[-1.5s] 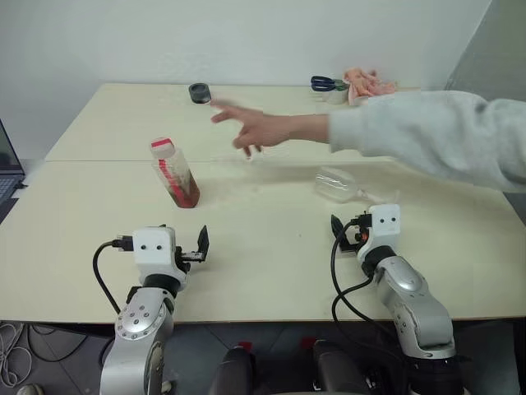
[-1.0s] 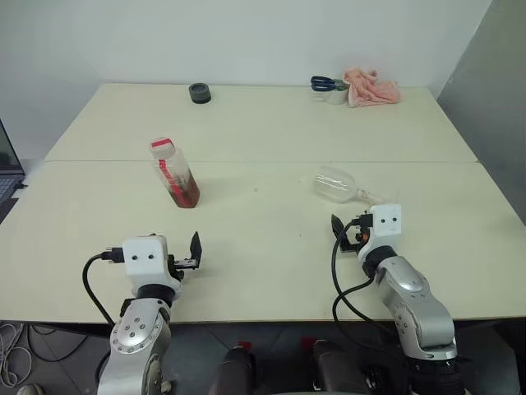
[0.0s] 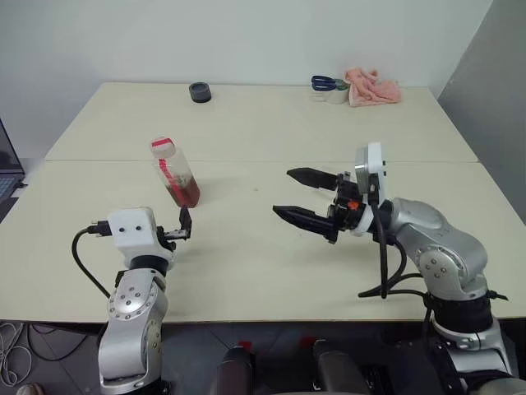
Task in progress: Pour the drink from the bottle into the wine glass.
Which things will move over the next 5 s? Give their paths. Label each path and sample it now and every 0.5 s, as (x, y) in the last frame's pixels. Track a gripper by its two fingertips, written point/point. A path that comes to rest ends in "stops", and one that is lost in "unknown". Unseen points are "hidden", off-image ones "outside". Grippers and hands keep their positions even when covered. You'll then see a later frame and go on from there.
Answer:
clear plastic drink bottle: (176, 176) (176, 176) (176, 176) (177, 176) (188, 174) (236, 177) (270, 186) (270, 186) (273, 190) (268, 244) (260, 220)
white bottle cap with red stripe: (163, 147) (163, 147) (163, 147) (165, 146) (178, 145) (234, 146) (274, 156) (273, 156) (275, 158) (270, 205) (259, 182)
left gripper: (141, 208)/(185, 205) (143, 190)/(187, 187) (145, 172)/(188, 169) (152, 160)/(191, 157) (170, 155)/(201, 155) (223, 155)/(253, 161) (262, 168)/(287, 182) (261, 167)/(287, 180) (266, 168)/(293, 180) (281, 214)/(295, 245) (266, 192)/(282, 216)
right gripper: (273, 207)/(287, 172) (267, 207)/(282, 172) (262, 207)/(277, 173) (260, 205)/(276, 172) (259, 195)/(277, 163) (249, 158)/(274, 134) (248, 149)/(274, 131) (250, 149)/(276, 132) (258, 153)/(271, 142) (261, 210)/(252, 188) (266, 191)/(269, 163)

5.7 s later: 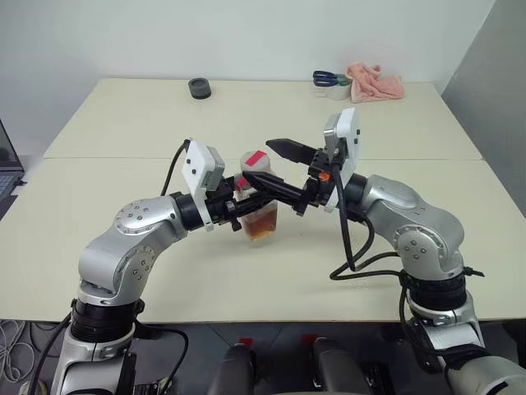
clear plastic drink bottle: (258, 201) (259, 203) (262, 204) (264, 200) (268, 209) (272, 223) (270, 215) (270, 208) (272, 210) (274, 227) (270, 217)
white bottle cap with red stripe: (256, 164) (257, 167) (260, 167) (262, 163) (268, 173) (273, 187) (269, 177) (268, 169) (270, 171) (273, 190) (267, 179)
left gripper: (258, 174)/(277, 194) (262, 175)/(281, 195) (266, 174)/(285, 194) (268, 171)/(288, 190) (277, 182)/(294, 204) (285, 197)/(300, 223) (280, 188)/(297, 211) (278, 180)/(295, 202) (280, 182)/(298, 204) (286, 200)/(302, 224) (279, 187)/(298, 210)
right gripper: (242, 172)/(265, 142) (252, 164)/(264, 149) (258, 163)/(264, 150) (255, 169)/(264, 145) (258, 183)/(261, 159) (283, 207)/(276, 174) (287, 199)/(288, 160) (260, 180)/(276, 147) (261, 180)/(268, 156) (280, 204)/(272, 174) (294, 205)/(297, 162)

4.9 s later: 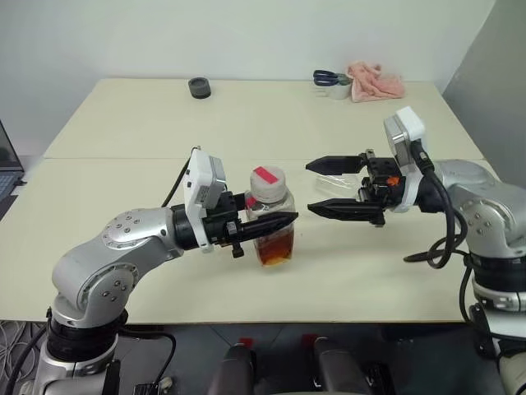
clear plastic drink bottle: (271, 221) (269, 214) (268, 212) (268, 212) (267, 212) (261, 202) (263, 206) (265, 209) (267, 211) (253, 202) (197, 165)
white bottle cap with red stripe: (268, 183) (266, 177) (265, 174) (265, 174) (264, 173) (256, 157) (283, 184) (309, 210) (330, 231) stops
left gripper: (281, 192)/(299, 215) (278, 184)/(296, 207) (276, 183)/(295, 205) (277, 183)/(296, 206) (276, 182)/(295, 205) (269, 171)/(289, 193) (271, 175)/(291, 196) (273, 179)/(293, 200) (274, 182)/(294, 203) (256, 175)/(278, 193) (182, 144)/(214, 147)
right gripper: (307, 207)/(305, 167) (277, 193)/(285, 151) (270, 185)/(281, 144) (274, 187)/(284, 146) (253, 192)/(260, 149) (242, 165)/(251, 139) (269, 189)/(282, 169) (297, 213)/(313, 200) (319, 232)/(339, 223) (312, 225)/(336, 206) (276, 192)/(294, 157)

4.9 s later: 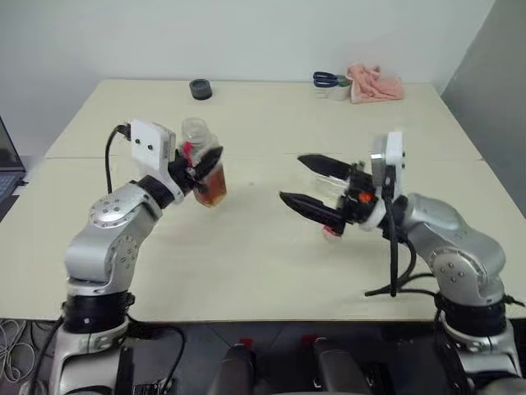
clear plastic drink bottle: (204, 163) (168, 173) (159, 176) (157, 177) (162, 174) (155, 179) (157, 178) (156, 178) (150, 180) (146, 181) (151, 182)
clear wine glass: (352, 188) (352, 188) (352, 188) (352, 188) (355, 188) (350, 187) (353, 187) (350, 188) (267, 142) (246, 160) (265, 169)
left gripper: (191, 142)/(223, 146) (148, 153)/(179, 151) (131, 161)/(177, 158) (142, 194)/(184, 193) (227, 209)/(258, 228) (282, 198)/(301, 235) (293, 203)/(313, 239) (290, 204)/(311, 239) (230, 245)/(261, 266) (201, 247)/(238, 262) (201, 244)/(239, 259)
right gripper: (279, 193)/(298, 157) (264, 189)/(282, 155) (256, 184)/(276, 151) (257, 188)/(279, 156) (314, 182)/(338, 151) (367, 203)/(381, 172) (368, 211)/(376, 180) (365, 192)/(367, 185) (278, 164)/(284, 156) (251, 181)/(257, 176) (266, 189)/(273, 184)

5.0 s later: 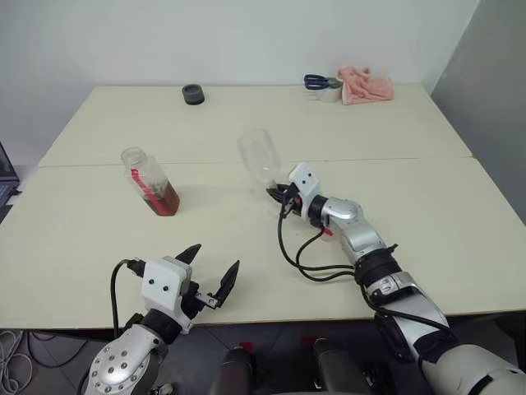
clear plastic drink bottle: (151, 182) (147, 184) (143, 185) (140, 186) (141, 185) (147, 182) (151, 180) (152, 179) (152, 179) (168, 165) (194, 140)
clear wine glass: (265, 169) (279, 177) (267, 173) (255, 170) (252, 168) (258, 167) stops
left gripper: (201, 244)/(239, 259) (203, 243)/(241, 258) (187, 241)/(227, 255) (171, 240)/(213, 251) (163, 234)/(205, 243) (143, 222)/(185, 226) (126, 202)/(169, 206) (132, 187)/(175, 188) (137, 179)/(182, 178) (161, 160)/(191, 164) (186, 132)/(210, 145)
right gripper: (266, 189)/(273, 184) (271, 197)/(278, 192) (258, 196)/(269, 188) (245, 196)/(259, 184) (246, 205)/(267, 183) (266, 204)/(284, 175) (265, 217)/(278, 180) (267, 218)/(280, 180) (267, 212)/(283, 175) (272, 194)/(292, 162) (280, 170)/(304, 142)

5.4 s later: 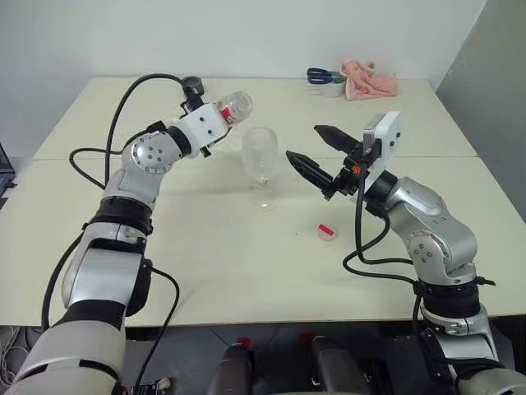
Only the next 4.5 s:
clear plastic drink bottle: (215, 120) (219, 115) (220, 112) (217, 105) (219, 102) (218, 100) (215, 96) (212, 93) (217, 84) (199, 81)
left gripper: (206, 109)/(224, 130) (217, 100)/(224, 125) (224, 95)/(223, 122) (224, 87)/(220, 116) (228, 84)/(221, 112) (228, 79)/(219, 108) (226, 76)/(216, 104) (222, 74)/(212, 101) (225, 63)/(218, 92) (192, 69)/(212, 88)

